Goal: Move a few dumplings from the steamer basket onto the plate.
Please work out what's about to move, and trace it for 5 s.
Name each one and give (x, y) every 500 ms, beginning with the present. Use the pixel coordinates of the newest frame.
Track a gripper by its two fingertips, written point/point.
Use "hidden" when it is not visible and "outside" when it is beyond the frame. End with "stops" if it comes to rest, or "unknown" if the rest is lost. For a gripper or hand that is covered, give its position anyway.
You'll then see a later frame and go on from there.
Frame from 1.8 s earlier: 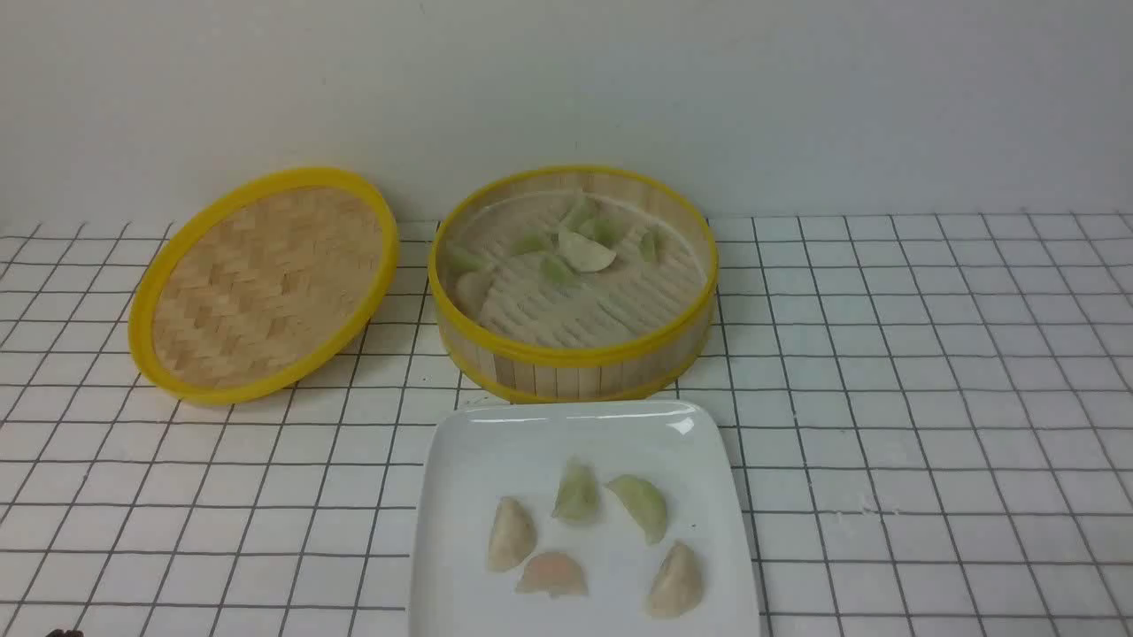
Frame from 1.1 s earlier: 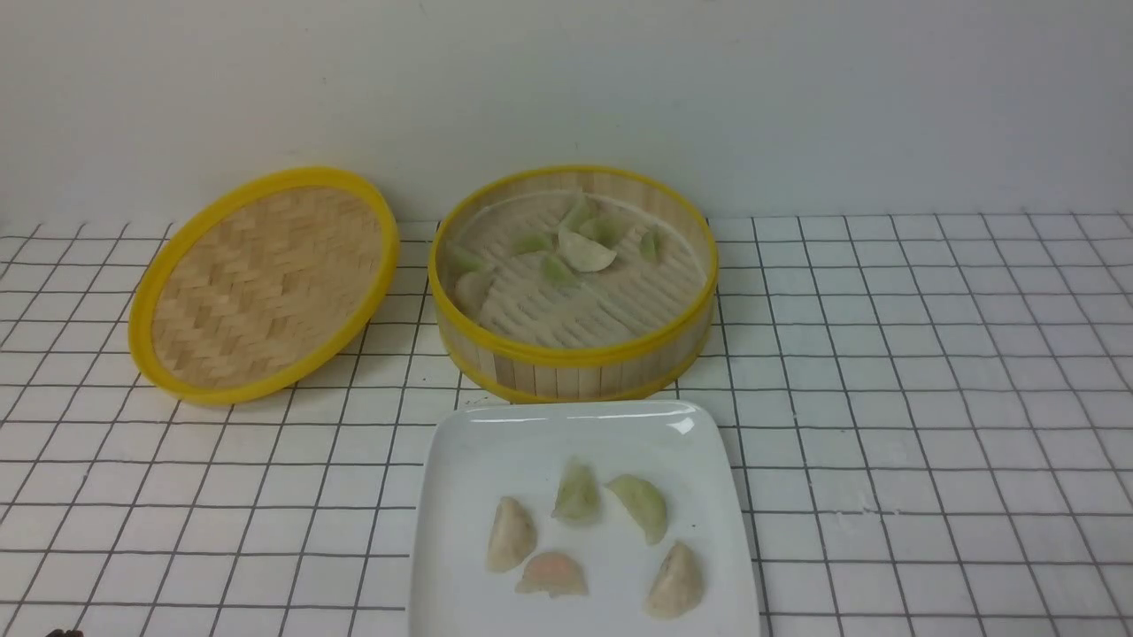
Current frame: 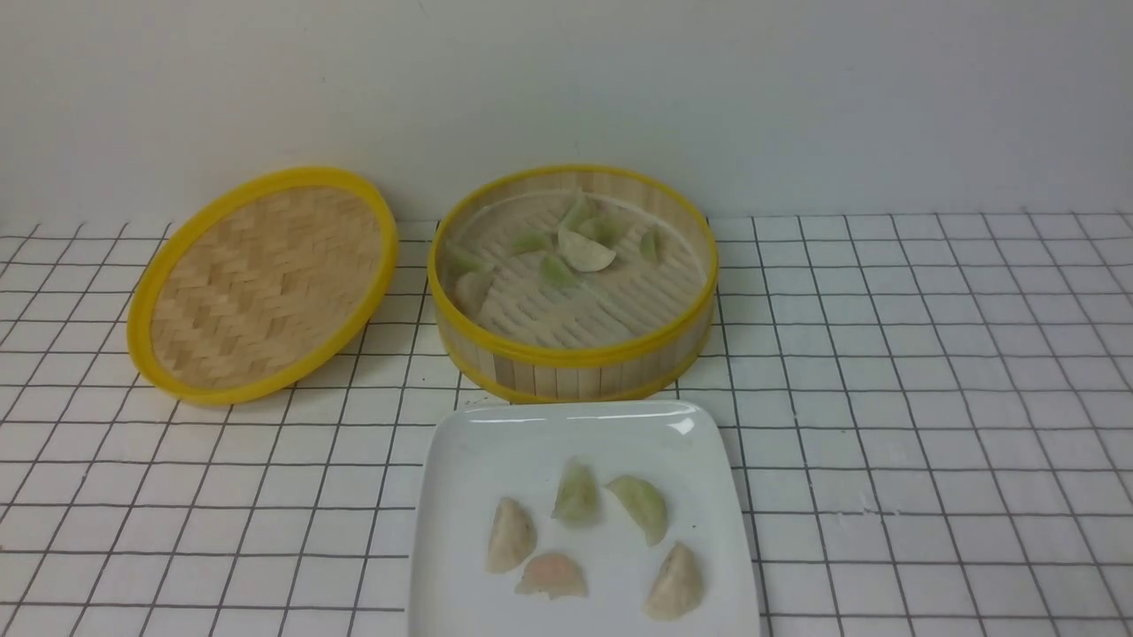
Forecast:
pale pink dumpling: (471, 292) (471, 292) (471, 292) (471, 292) (471, 292) (471, 293) (478, 278) (536, 190) (520, 398) (524, 463) (526, 467)
robot's left gripper: outside outside (280, 276)/(280, 276) (470, 202)/(470, 202) (470, 247)/(502, 262) (461, 270)/(497, 287) (480, 264)/(500, 270) (537, 157)/(562, 161) (526, 417)/(547, 427) (501, 399)/(541, 419) (365, 377)/(365, 377)
robot's right gripper: outside outside (1090, 337)/(1090, 337) (1092, 353)/(1093, 353) (1091, 354)/(1093, 354) (1093, 354)/(1095, 354) (1090, 355)/(1092, 355) (1076, 353)/(1078, 353) (1053, 349)/(1055, 349) (911, 257)/(913, 257) (677, 204)/(686, 202)

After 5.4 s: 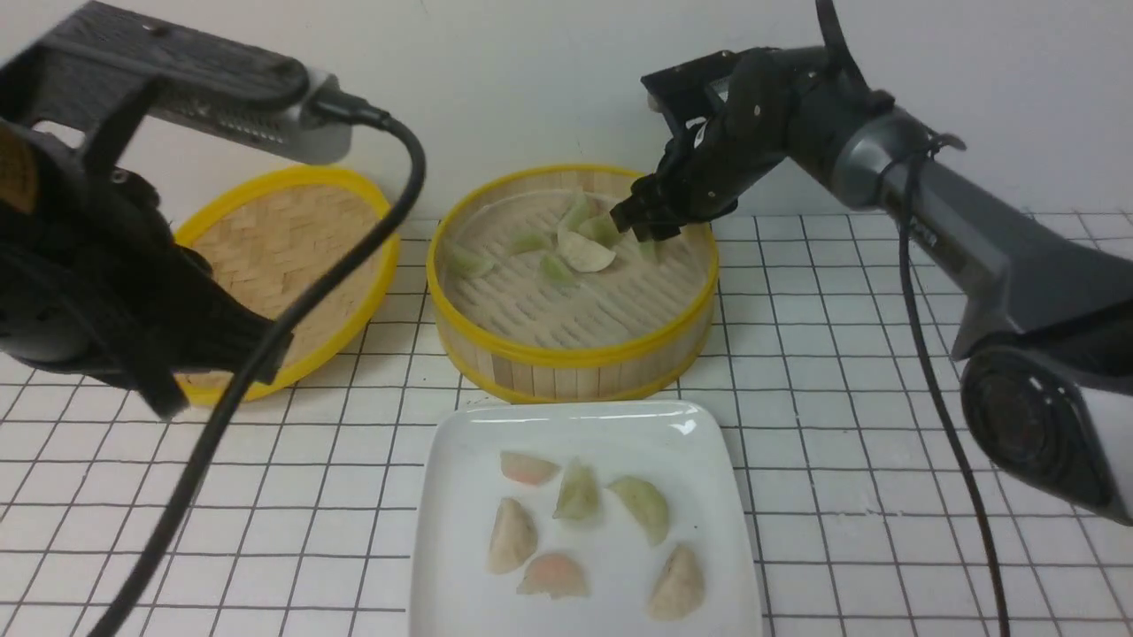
green dumpling: (650, 244) hidden hidden hidden hidden hidden (620, 633) hidden (621, 635) stops
green dumpling: (466, 262) (466, 262) (466, 262) (466, 262) (466, 262) (466, 262) (466, 262) hidden (460, 207) (442, 436) (463, 603)
robot's left gripper: (204, 342)/(204, 342) (136, 311)/(136, 311) (115, 297)/(115, 297) (280, 373)/(281, 373) (397, 319)/(397, 319) (486, 219)/(490, 222) (459, 230)/(488, 258) (468, 256)/(493, 276) (470, 220)/(490, 232) (434, 380)/(460, 390) (493, 583)/(517, 601)
robot's right gripper: (640, 227)/(671, 215) (652, 248)/(661, 244) (652, 153)/(664, 150) (697, 531)/(708, 521) (608, 629)/(645, 596) outside/(686, 592) (652, 628)/(704, 573) (646, 621)/(699, 569) (632, 626)/(687, 576) (791, 517)/(828, 482) (1015, 373)/(1015, 373)

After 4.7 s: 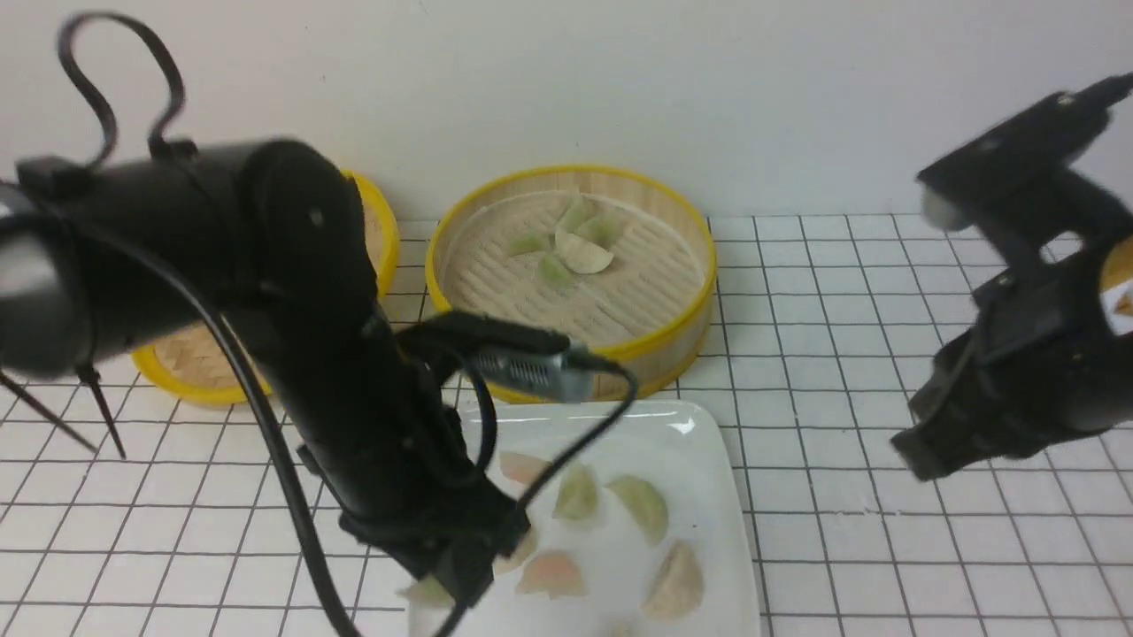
green dumpling: (430, 589) (485, 613) (494, 609) stops
robot's left gripper: (444, 566)/(470, 578) (494, 573)/(536, 604) (550, 432)/(555, 435) (387, 330)/(387, 330) (341, 388)/(341, 388) (341, 388)/(341, 388) (96, 471)/(96, 471) outside stops
robot's right gripper: (933, 412)/(941, 407) (1036, 362)/(1036, 362) outside outside outside outside outside outside outside outside outside

